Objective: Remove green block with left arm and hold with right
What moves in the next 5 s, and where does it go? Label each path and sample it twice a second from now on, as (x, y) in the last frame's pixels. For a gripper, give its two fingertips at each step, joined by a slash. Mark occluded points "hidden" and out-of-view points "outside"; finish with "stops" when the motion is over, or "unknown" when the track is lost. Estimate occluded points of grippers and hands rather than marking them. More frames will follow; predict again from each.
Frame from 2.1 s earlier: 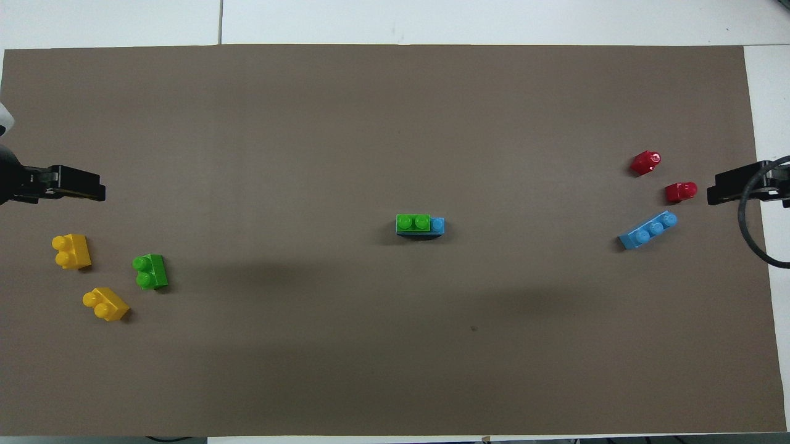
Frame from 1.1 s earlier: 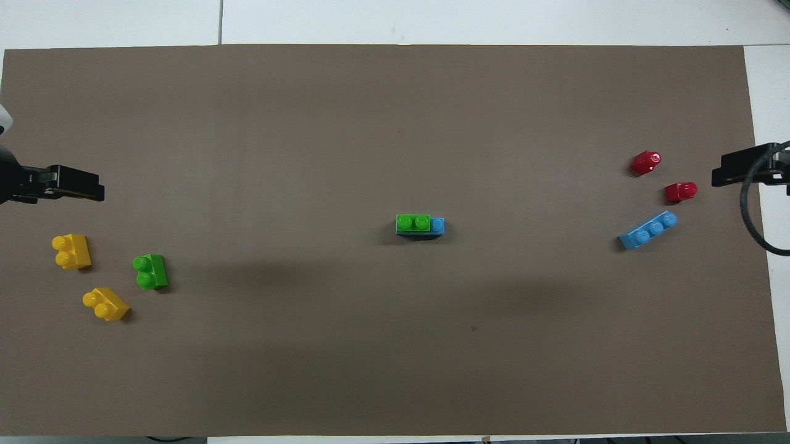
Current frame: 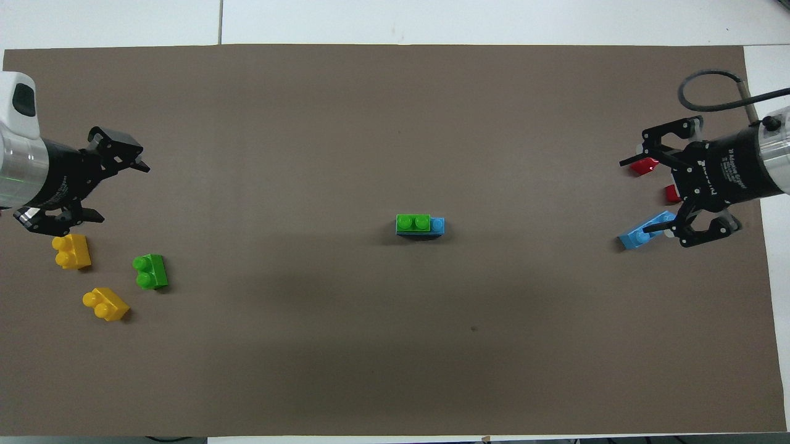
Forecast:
robot's left gripper: (138, 168)/(93, 213) (175, 175)/(150, 230) (241, 193)/(233, 250) (299, 203)/(302, 258) (339, 204)/(347, 254) (363, 203)/(375, 251) (385, 201)/(396, 247) (395, 203)/(406, 248) stops
robot's right gripper: (652, 225)/(628, 166) (580, 232)/(563, 175) (528, 242)/(517, 189) (501, 240)/(497, 189) (477, 241)/(475, 192) (465, 239)/(464, 193) (459, 240)/(458, 194) (448, 240)/(448, 196) (447, 241)/(447, 197) (436, 241)/(437, 199) (432, 240)/(433, 201)

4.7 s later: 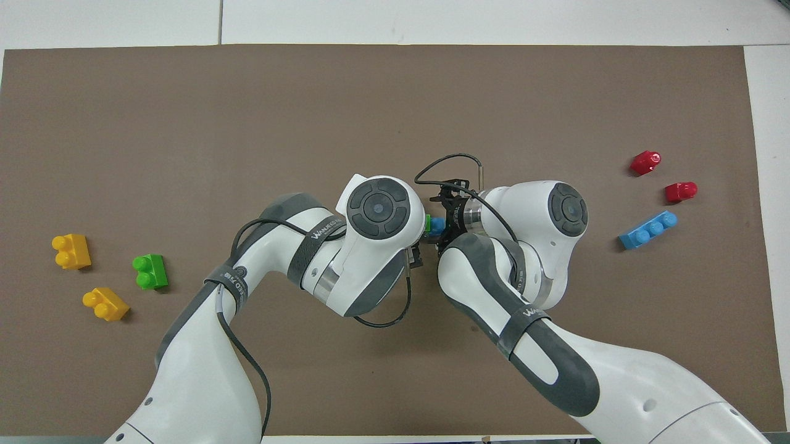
narrow green block: (413, 223) (413, 222) (412, 218) (412, 217) (413, 215) (414, 213) (408, 212) (391, 217) (330, 212) (218, 213) (176, 219)
long blue block: (421, 227) (421, 225) (420, 219) (420, 218) (420, 217) (421, 215) (421, 215) (422, 209) (470, 172) (591, 168) (605, 169)
robot's left gripper: (398, 205)/(410, 248) (398, 205)/(410, 248) (398, 203)/(410, 246) (397, 202)/(411, 244) (398, 203)/(407, 230) (398, 204)/(403, 221) (391, 206)/(396, 223) (368, 214)/(373, 232) (311, 203)/(313, 221) (216, 200)/(213, 218) (163, 209)/(157, 226)
robot's right gripper: (433, 240)/(435, 201) (431, 234)/(432, 207) (431, 226)/(432, 211) (432, 223)/(432, 208) (432, 222)/(433, 207) (433, 222)/(434, 206) (432, 222)/(433, 206) (435, 215)/(436, 199) (487, 179)/(487, 162) (599, 173)/(596, 156) (613, 175)/(608, 159)

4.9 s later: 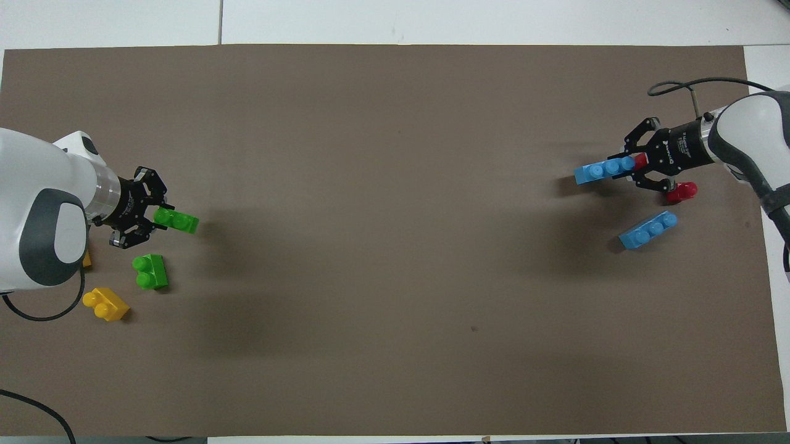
narrow green block: (176, 220) (173, 216) (173, 213) (173, 210) (164, 205) stops
robot's left gripper: (166, 208)/(159, 224) (158, 206)/(151, 222) (165, 198)/(159, 213) (165, 195)/(158, 210) (151, 191)/(145, 206) (154, 186)/(145, 208) (153, 175)/(135, 214) (131, 166)/(109, 207) (112, 156)/(64, 185) (101, 170)/(38, 179) (98, 186)/(29, 191)
robot's right gripper: (613, 175)/(609, 159) (612, 174)/(609, 158) (618, 177)/(615, 162) (621, 177)/(618, 162) (622, 181)/(616, 154) (626, 170)/(620, 133) (656, 157)/(637, 111) (694, 149)/(649, 113) (746, 162)/(679, 154) (755, 174)/(685, 171) (766, 173)/(696, 169)

